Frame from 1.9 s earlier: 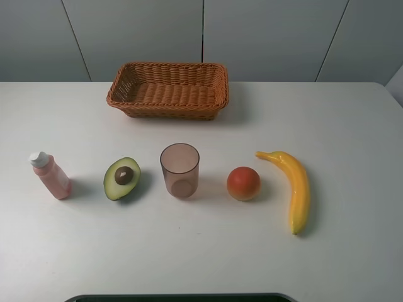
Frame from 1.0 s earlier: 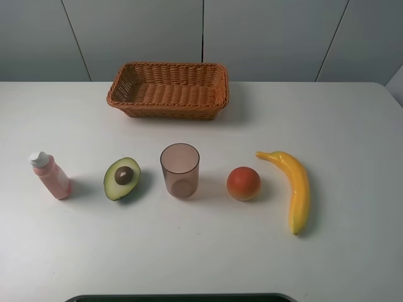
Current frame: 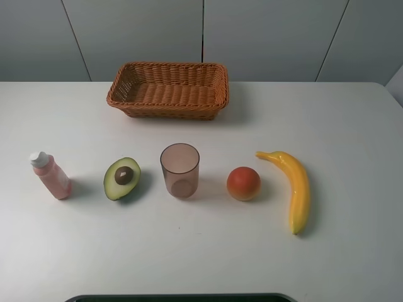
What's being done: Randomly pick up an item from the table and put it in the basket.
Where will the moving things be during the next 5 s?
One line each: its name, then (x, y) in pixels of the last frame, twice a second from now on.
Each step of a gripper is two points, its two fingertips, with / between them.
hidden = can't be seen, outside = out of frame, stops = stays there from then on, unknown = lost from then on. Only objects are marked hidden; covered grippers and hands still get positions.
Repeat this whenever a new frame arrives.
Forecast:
yellow banana: (296, 184) (296, 184) (296, 184) (296, 184) (296, 185) (296, 186) (295, 171) (287, 69) (241, 0) (177, 61) (174, 79)
black robot gripper: outside outside outside outside (279, 186)/(319, 180) (284, 187)/(313, 181) (288, 188)/(307, 183) outside (225, 9)/(238, 1) (182, 80)/(187, 68) (179, 97)/(184, 83)

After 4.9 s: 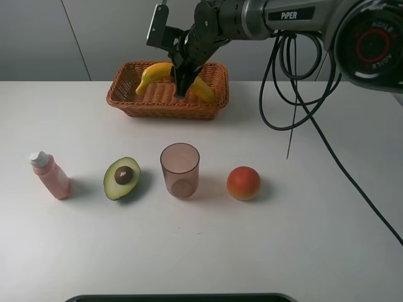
yellow banana: (175, 77) (166, 86) (167, 94) stops
black robot gripper: (179, 98)/(184, 84) (178, 96)/(185, 79) (176, 67)/(185, 54) outside outside outside outside outside outside outside outside

